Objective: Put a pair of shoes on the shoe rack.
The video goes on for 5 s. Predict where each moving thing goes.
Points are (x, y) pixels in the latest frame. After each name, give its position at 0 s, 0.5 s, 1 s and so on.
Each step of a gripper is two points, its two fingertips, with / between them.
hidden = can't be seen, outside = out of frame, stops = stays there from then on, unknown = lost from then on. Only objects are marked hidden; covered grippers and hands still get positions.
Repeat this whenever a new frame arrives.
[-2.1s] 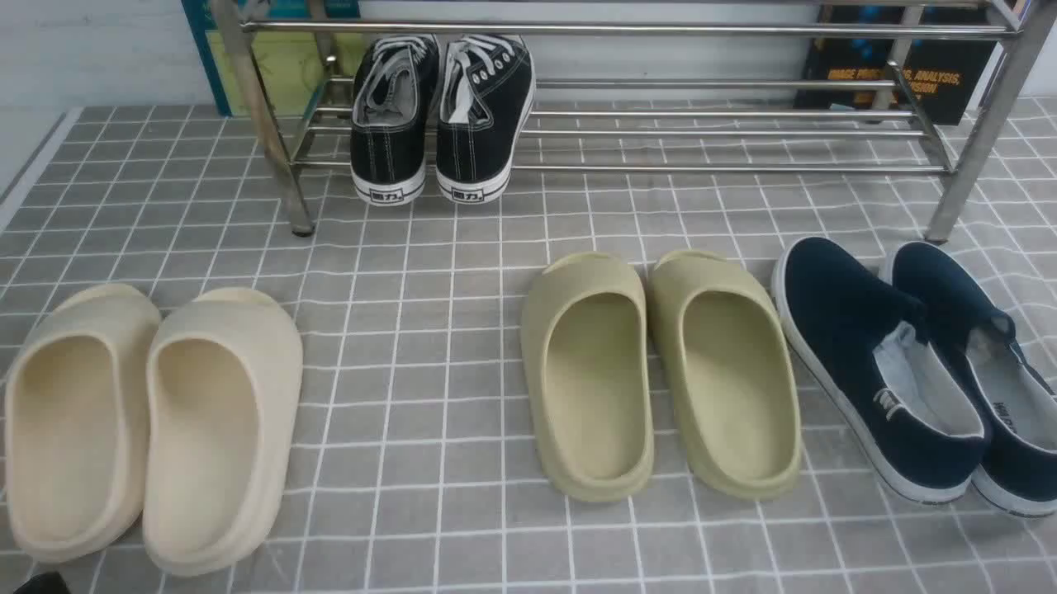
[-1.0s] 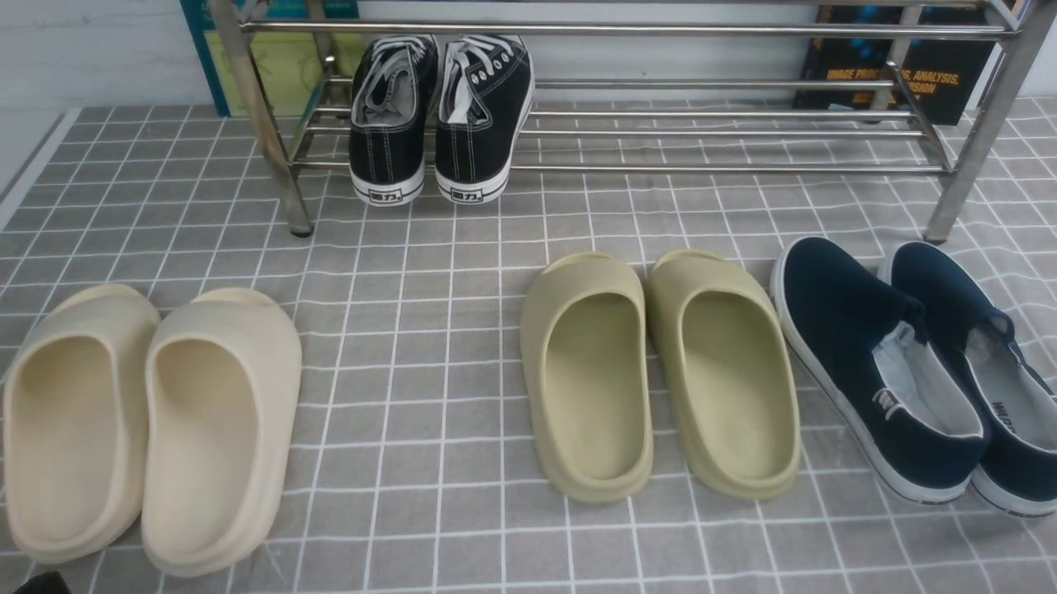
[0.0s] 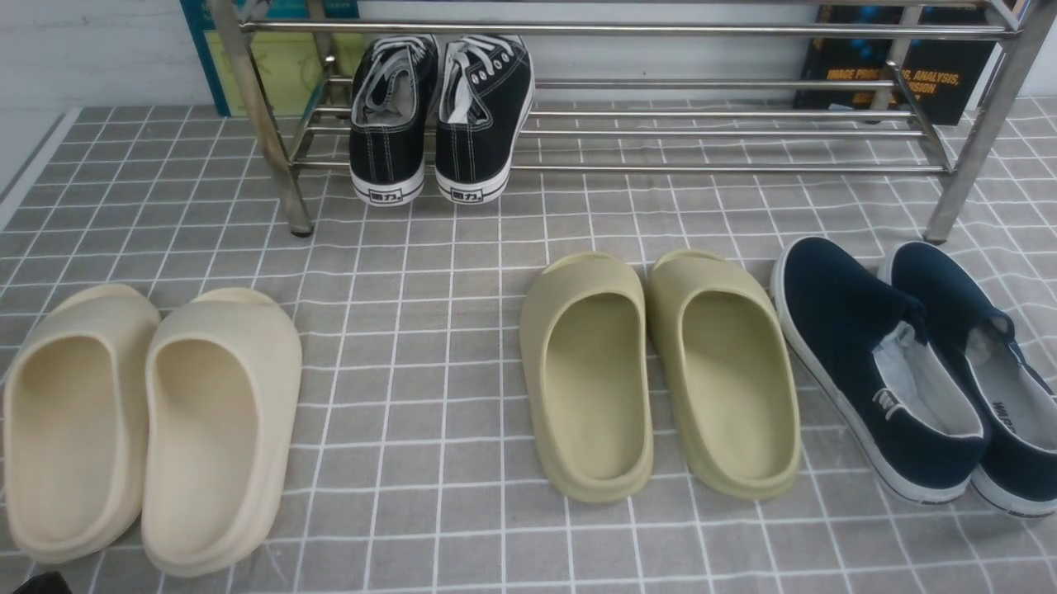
navy slip-on shoe: (879, 368) (879, 368) (879, 368) (879, 368) (879, 368) (879, 368) (879, 368) (879, 349) (850, 262) (785, 188) (747, 141)
robot's right gripper: outside outside outside outside outside outside (871, 428)/(927, 400) (892, 430)/(898, 428) (852, 295)/(858, 292) (780, 203)/(786, 201) (730, 185)/(735, 183)

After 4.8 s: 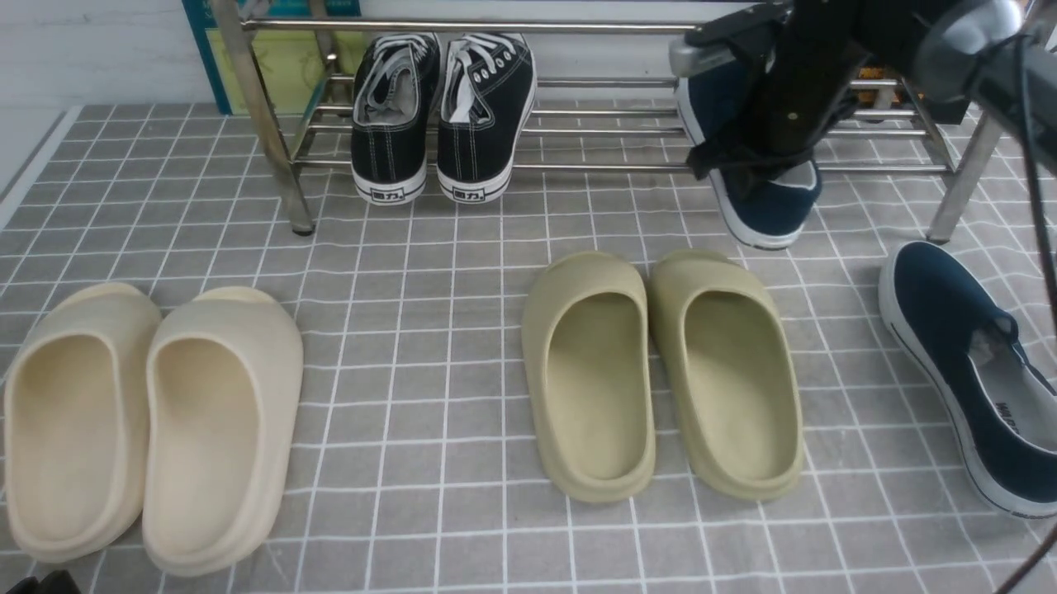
navy slip-on shoe: (748, 145) (745, 133) (746, 132) (745, 127) (743, 119) stops
navy slip-on shoe: (979, 376) (979, 376) (979, 376) (979, 376) (979, 376) (979, 376) (979, 376) (979, 376) (973, 331) (961, 234) (913, 168)
robot's right gripper: (740, 189)/(746, 187) (721, 169)/(736, 162) (760, 137)/(805, 118) (805, 234)/(805, 234) (784, 190)/(784, 190) (835, 157)/(839, 155) (1009, 297)/(1018, 293) (977, 453)/(1038, 438) (989, 437)/(994, 435) (966, 288)/(972, 287) (911, 220)/(916, 218)

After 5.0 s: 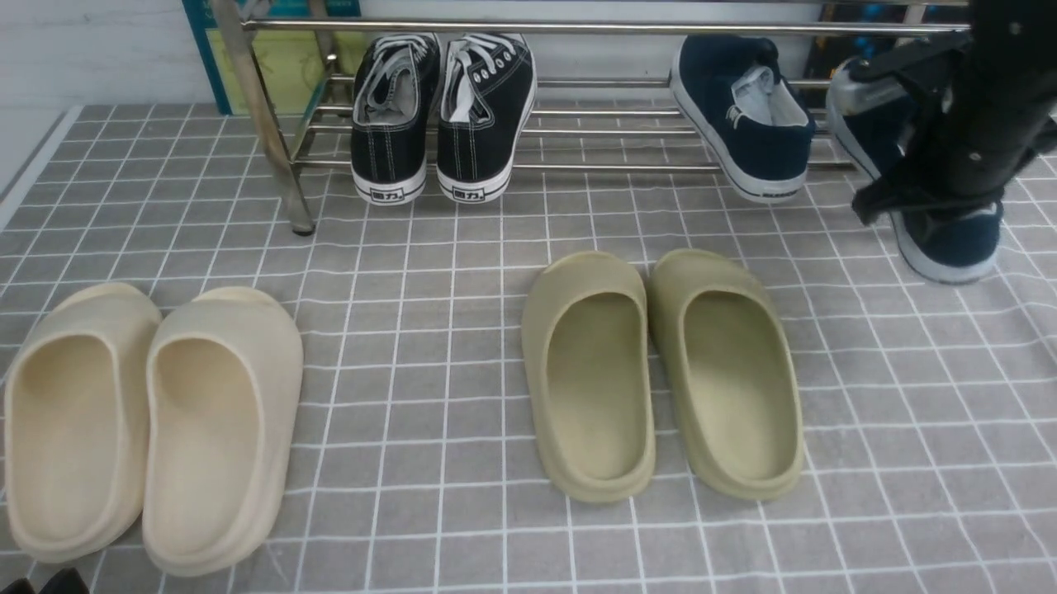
navy slip-on shoe: (917, 170) (866, 137) (843, 121) (839, 118) stops
robot's right gripper: (916, 227)/(921, 225) (850, 174)/(854, 172) (835, 167)/(854, 157) (898, 155)/(940, 137) (873, 198)/(873, 198) (868, 160)/(868, 160) outside outside outside outside outside

